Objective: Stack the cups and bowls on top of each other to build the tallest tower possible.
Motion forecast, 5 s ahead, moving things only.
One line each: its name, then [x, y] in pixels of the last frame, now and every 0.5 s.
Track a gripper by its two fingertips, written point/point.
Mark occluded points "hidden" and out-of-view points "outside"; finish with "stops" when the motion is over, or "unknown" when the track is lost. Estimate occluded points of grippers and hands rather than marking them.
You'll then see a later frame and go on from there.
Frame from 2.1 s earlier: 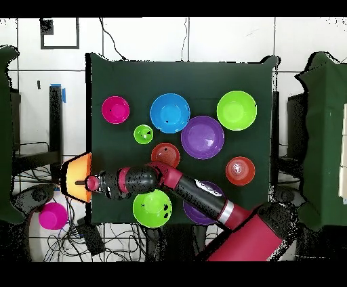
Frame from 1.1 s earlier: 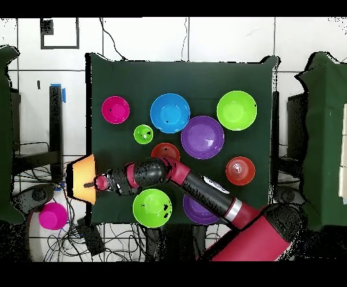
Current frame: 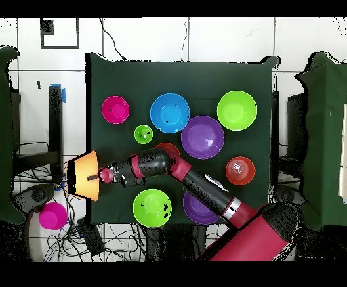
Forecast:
large orange bowl: [86, 176] [87, 175] [87, 175] [87, 175] [88, 175] [93, 173] [101, 169] [105, 164] [109, 158] [115, 149] [117, 146]
blue bowl: [170, 113] [170, 113] [170, 113] [170, 113] [170, 113] [170, 113] [169, 111] [166, 107] [164, 104] stops
gripper: [89, 178]/[89, 178] [90, 177]/[90, 177] [91, 177]/[91, 177] [91, 177]/[91, 177] [92, 178]/[92, 178] [96, 175]/[102, 174] [111, 169]/[117, 167] [113, 163]/[118, 159] [118, 157]/[123, 153] [126, 149]/[130, 145] [128, 147]/[133, 143]

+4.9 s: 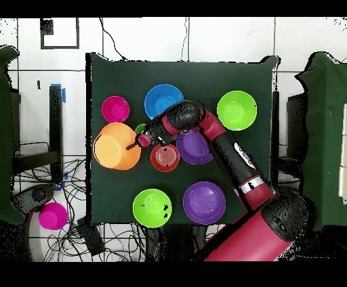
large orange bowl: [117, 146] [119, 146] [121, 145] [126, 142] [130, 141] stops
small green cup: [144, 133] [145, 132] [147, 131] [148, 129] stops
gripper: [128, 147]/[133, 143] [129, 147]/[135, 143] [133, 147]/[138, 143] [140, 147]/[146, 142] [153, 138]/[160, 131] [173, 124]/[180, 118] [191, 121]/[199, 115] [184, 128]/[194, 122] [162, 152]/[171, 149] [154, 162]/[164, 158] [152, 163]/[162, 160]

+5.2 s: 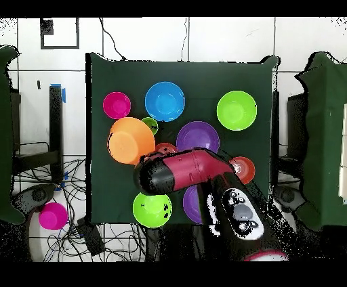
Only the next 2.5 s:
gripper: [154, 158]/[165, 156] [150, 147]/[163, 147] [135, 136]/[147, 135] [128, 136]/[139, 135] [137, 145]/[148, 145] [137, 135]/[148, 134]

